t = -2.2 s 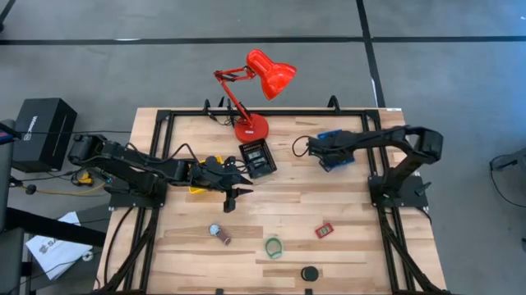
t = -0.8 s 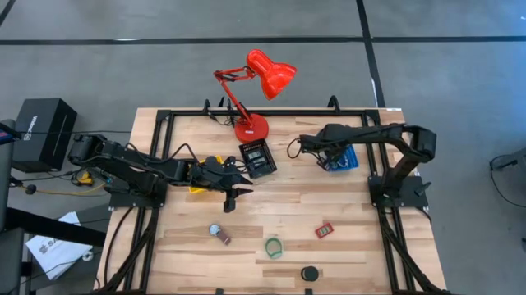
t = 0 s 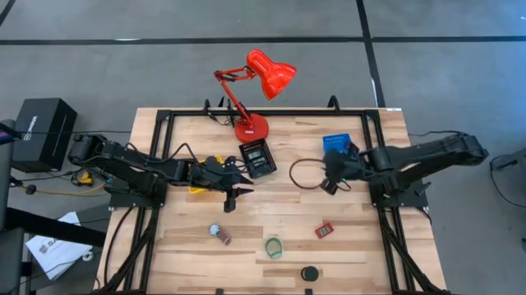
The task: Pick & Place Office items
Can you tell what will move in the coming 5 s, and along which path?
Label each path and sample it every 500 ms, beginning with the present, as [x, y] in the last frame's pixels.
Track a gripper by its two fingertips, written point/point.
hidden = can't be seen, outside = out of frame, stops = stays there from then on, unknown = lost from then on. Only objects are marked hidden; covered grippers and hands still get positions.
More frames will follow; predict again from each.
robot's right gripper: [323, 167]/[326, 162] [308, 207]/[307, 201] [294, 224]/[291, 218] [305, 256]/[296, 243] [320, 284]/[308, 273] [316, 286]/[304, 275] stops

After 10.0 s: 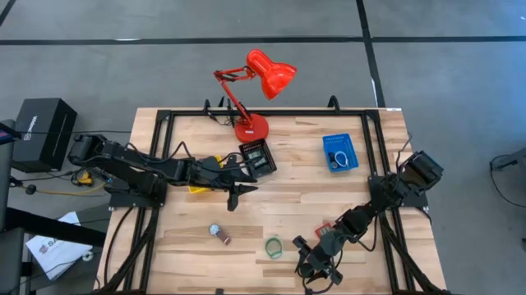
spice jar with black lid: [307, 270] [300, 262] [289, 229] [267, 203] [251, 196] stops
robot's left gripper: [257, 182]/[258, 188] [258, 181]/[258, 187] [258, 181]/[259, 186] [252, 173]/[252, 179] [242, 171]/[242, 178] [242, 171]/[242, 178] [242, 171]/[242, 178] [242, 172]/[242, 178] [242, 172]/[242, 178] [247, 186]/[247, 192] [256, 189]/[256, 200]
robot's right gripper: [306, 283]/[296, 273] [299, 275]/[291, 265] [289, 244]/[282, 233] [262, 203]/[260, 192] [241, 201]/[239, 190] [241, 202]/[240, 192] [243, 206]/[241, 193] [242, 205]/[241, 192] [267, 195]/[266, 181] [303, 208]/[299, 194] [304, 187]/[301, 172]

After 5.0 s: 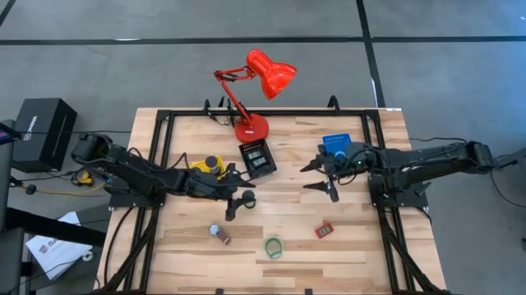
spice jar with black lid: [248, 199] [248, 199] [248, 199] [248, 199] [248, 199] [248, 198] [248, 197] [248, 193] [243, 186] [226, 178] [210, 171]
robot's left gripper: [256, 188]/[256, 200] [249, 186]/[251, 203] [253, 188]/[255, 205] [253, 190]/[255, 205] [253, 191]/[255, 203] [253, 192]/[255, 202] [253, 190]/[255, 201] [252, 186]/[255, 196] [249, 179]/[252, 189] [221, 159]/[226, 168] [212, 164]/[218, 171]

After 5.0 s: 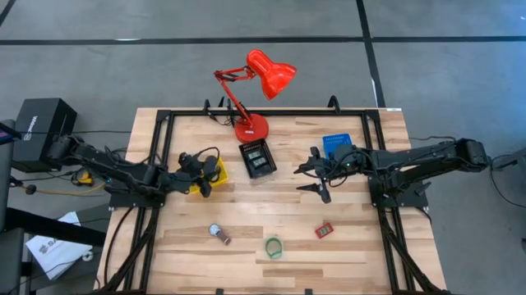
robot's left gripper: [212, 163]/[218, 171] [211, 163]/[218, 172] [212, 164]/[218, 171] [214, 162]/[219, 169] [217, 169]/[218, 169] [216, 164]/[216, 164] [220, 164]/[220, 164] [226, 179]/[226, 179] [247, 200]/[247, 200] [266, 221]/[266, 222] [269, 215]/[268, 223]

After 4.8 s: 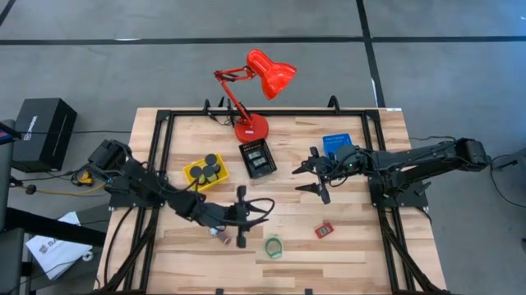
robot's left gripper: [269, 213]/[269, 219] [264, 222]/[263, 231] [260, 219]/[259, 229] [252, 214]/[251, 224] stops
robot's right gripper: [295, 188]/[292, 174] [287, 191]/[285, 177] [281, 199]/[278, 185] [283, 219]/[277, 205] [282, 220]/[276, 205] [307, 238]/[301, 224] [323, 238]/[318, 224] [325, 236]/[322, 222] [324, 237]/[320, 223] [318, 233]/[316, 225] [285, 213]/[284, 205]

